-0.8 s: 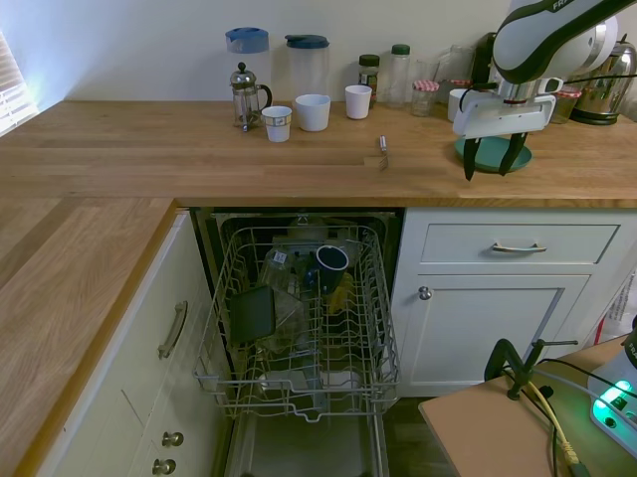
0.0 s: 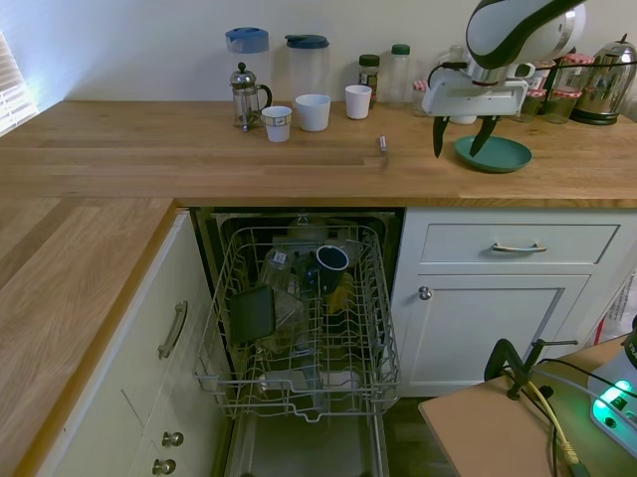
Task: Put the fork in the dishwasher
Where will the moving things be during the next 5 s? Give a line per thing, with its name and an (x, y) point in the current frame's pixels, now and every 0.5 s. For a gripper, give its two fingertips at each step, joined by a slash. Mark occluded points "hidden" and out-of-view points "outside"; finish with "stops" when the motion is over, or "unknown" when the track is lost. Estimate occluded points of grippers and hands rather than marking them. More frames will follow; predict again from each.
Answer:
silver metal fork: (384, 153) (384, 153) (384, 153) (384, 153) (384, 153) (384, 153) (383, 153) (380, 153) (381, 150) (385, 130) (373, 173)
robot gripper: (437, 157)/(471, 156) (407, 146)/(440, 148) (376, 135)/(410, 140) (374, 141)/(406, 145) (367, 147)/(399, 150) (366, 150)/(397, 152) (367, 151)/(391, 153) (372, 150)/(382, 152) (378, 147)/(383, 148) (382, 128)/(387, 129) (370, 170)/(375, 170)

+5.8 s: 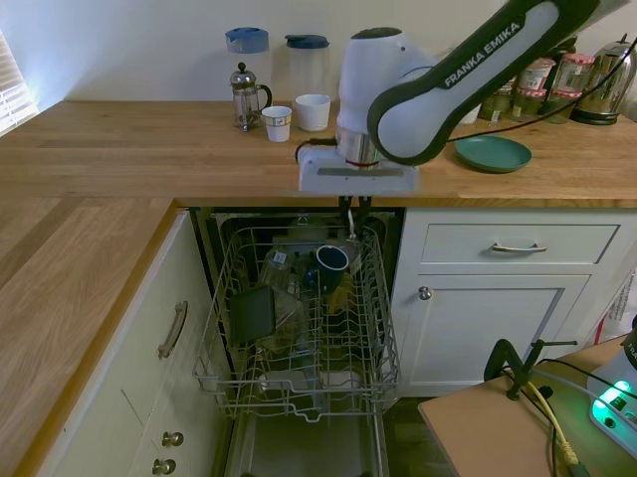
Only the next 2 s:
silver metal fork: (353, 242) (353, 288) (356, 318) (351, 331) (347, 334)
robot gripper: (349, 236)/(356, 236) (349, 281)/(356, 281) (351, 310)/(358, 310) (348, 323)/(354, 323) (344, 327)/(350, 327)

